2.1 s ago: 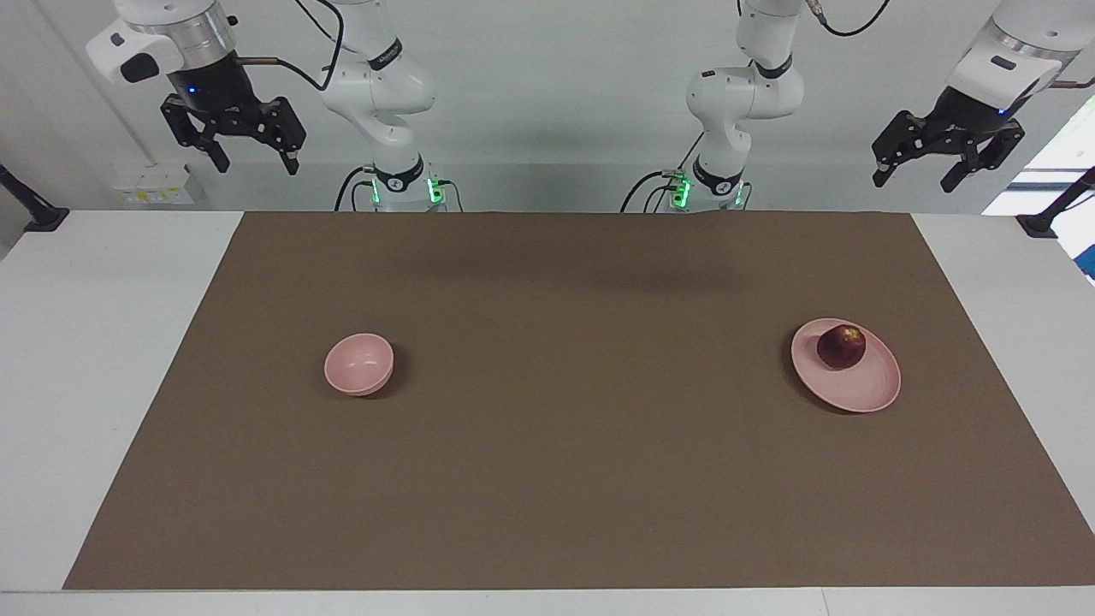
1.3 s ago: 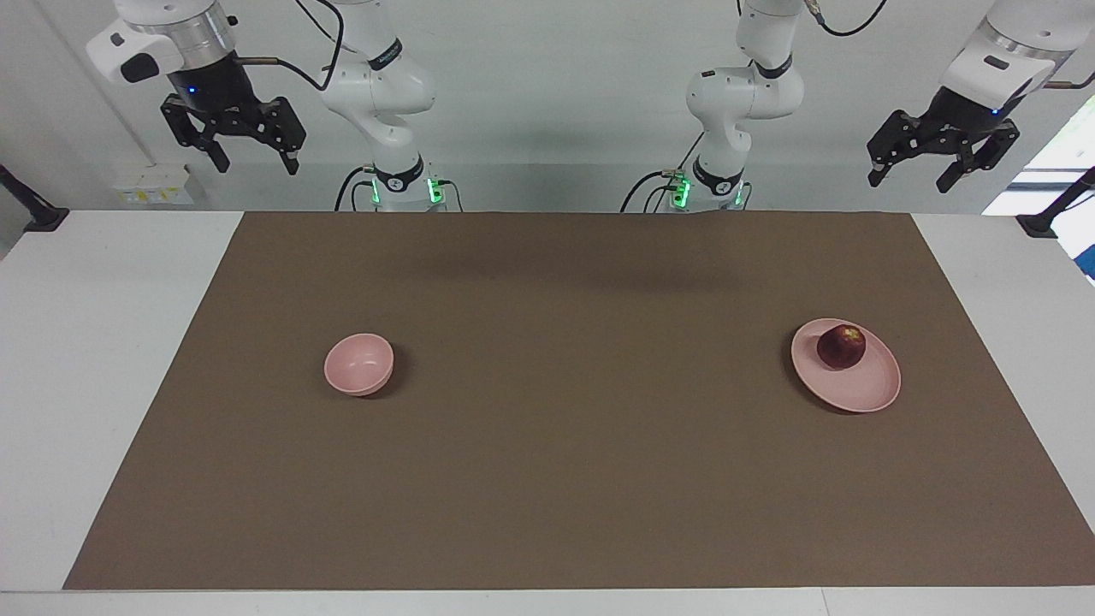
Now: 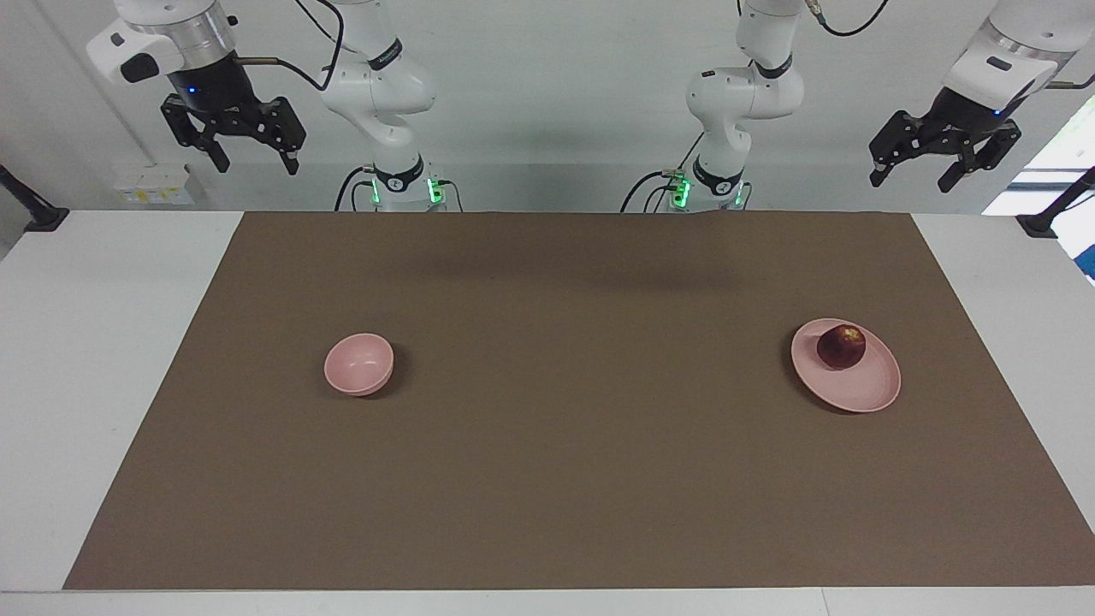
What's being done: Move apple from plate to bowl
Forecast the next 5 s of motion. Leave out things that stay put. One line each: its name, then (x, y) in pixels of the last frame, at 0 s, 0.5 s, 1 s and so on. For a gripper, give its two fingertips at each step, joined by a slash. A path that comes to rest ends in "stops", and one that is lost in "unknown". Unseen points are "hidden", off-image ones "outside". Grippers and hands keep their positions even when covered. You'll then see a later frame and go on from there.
dark red apple: (840, 346) (840, 346) (840, 346) (840, 346) (840, 346) (840, 346) (841, 346) (843, 345) (831, 328) (772, 299) (659, 279)
robot's left gripper: (876, 181)/(939, 186) (870, 204)/(930, 208) (863, 253)/(919, 254) (852, 291)/(903, 291) (843, 328)/(891, 327) (833, 348)/(879, 346) (826, 348)/(870, 346) (833, 345)/(867, 344) (804, 305)/(840, 309) (695, 284)/(728, 291) (623, 261)/(651, 273)
robot's right gripper: (228, 167)/(292, 169) (228, 167)/(292, 169) (228, 167)/(292, 169) (228, 167)/(292, 169) (228, 167)/(292, 169) (228, 167)/(292, 169) (228, 167)/(292, 169) (228, 167)/(292, 169) (227, 167)/(291, 169) (232, 166)/(296, 169) (323, 213)/(377, 218)

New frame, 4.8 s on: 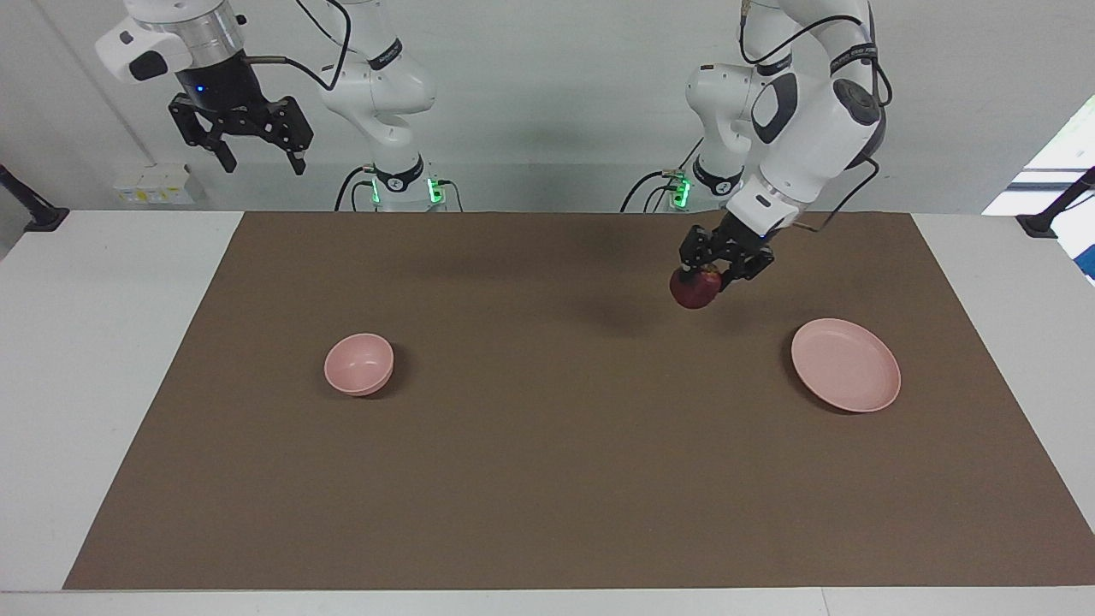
dark red apple: (695, 286) (600, 267) (571, 258) (558, 251) (555, 250) (552, 249) (551, 248) (513, 257) (475, 266) (430, 289) (375, 350)
robot's left gripper: (643, 265)/(673, 276) (593, 256)/(620, 271) (565, 246)/(591, 263) (551, 238)/(576, 256) (544, 235)/(569, 254) (543, 235)/(568, 254) (541, 235)/(566, 253) (534, 229)/(559, 248) (541, 229)/(575, 255) (551, 238)/(585, 259) (624, 260)/(667, 270)
robot's right gripper: (279, 190)/(338, 193) (383, 227)/(430, 238) (465, 231)/(488, 261) (512, 229)/(531, 263) (524, 231)/(545, 265) (532, 233)/(554, 266) (537, 239)/(556, 265) (527, 236)/(550, 259) (460, 261)/(486, 279) (388, 303)/(430, 305) (353, 353)/(398, 346)

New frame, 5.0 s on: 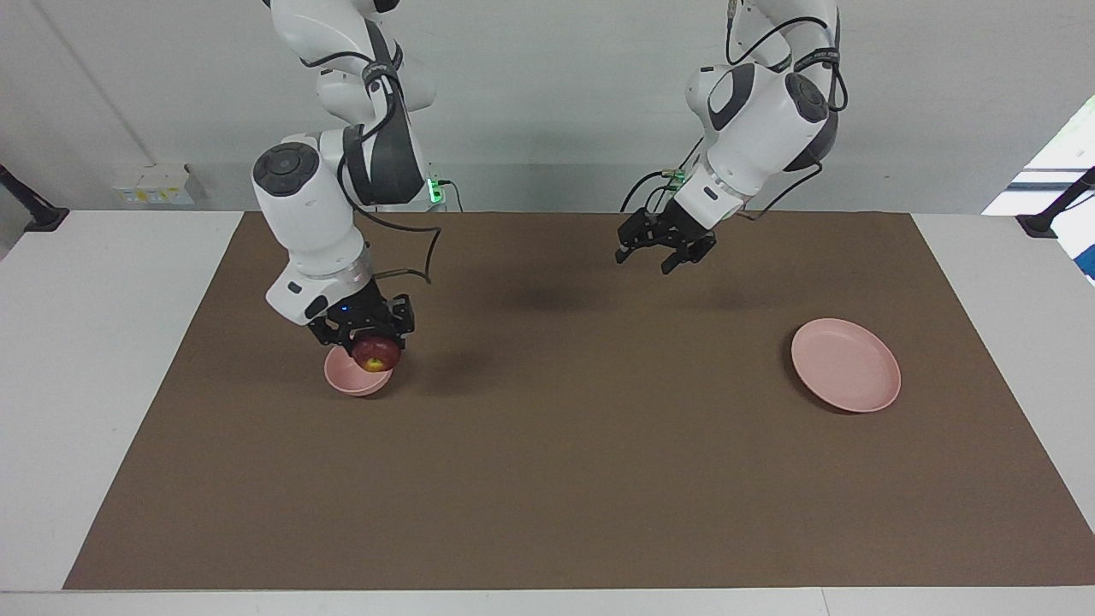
dark red apple: (376, 349) (356, 363) stops
robot's left gripper: (616, 259)/(658, 270) (694, 270)/(742, 275) (762, 262)/(816, 267) (835, 208)/(895, 214) (853, 177)/(918, 183) (853, 172)/(918, 180) (850, 176)/(915, 183) stops
robot's right gripper: (356, 351)/(401, 344) (331, 368)/(373, 360) (334, 368)/(375, 359) (337, 368)/(377, 359) (340, 371)/(380, 363) (341, 375)/(383, 366) (332, 377)/(382, 367) (302, 345)/(359, 338) (271, 255)/(333, 252) (231, 184)/(297, 183) (213, 150)/(278, 151)

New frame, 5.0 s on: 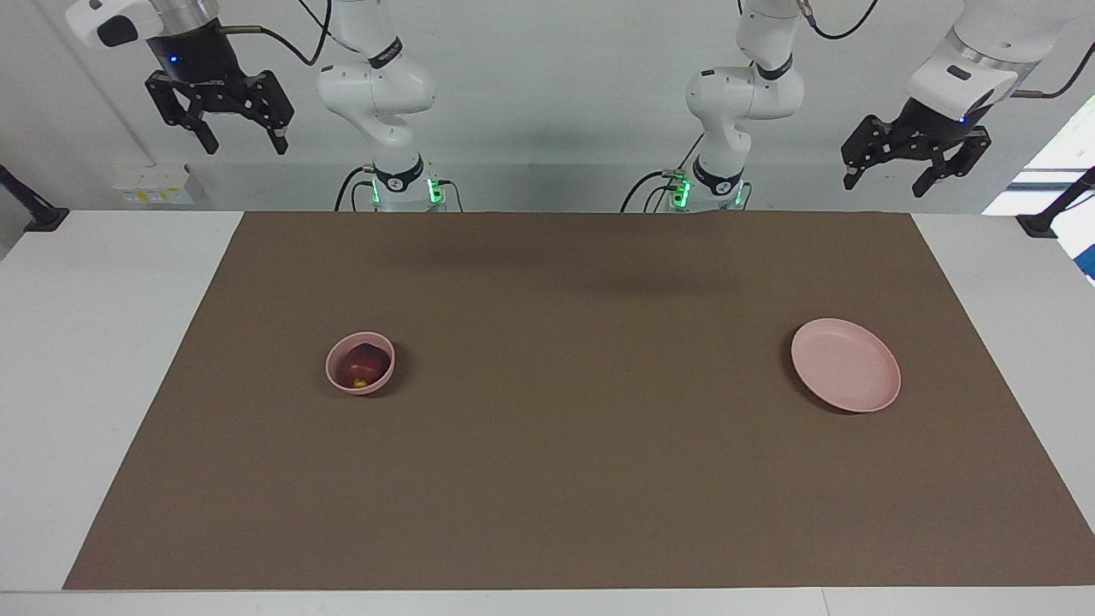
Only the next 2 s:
robot's right gripper: (214, 149)/(279, 150) (228, 152)/(292, 153) (228, 154)/(292, 155) (237, 158)/(301, 158) (238, 158)/(302, 158)

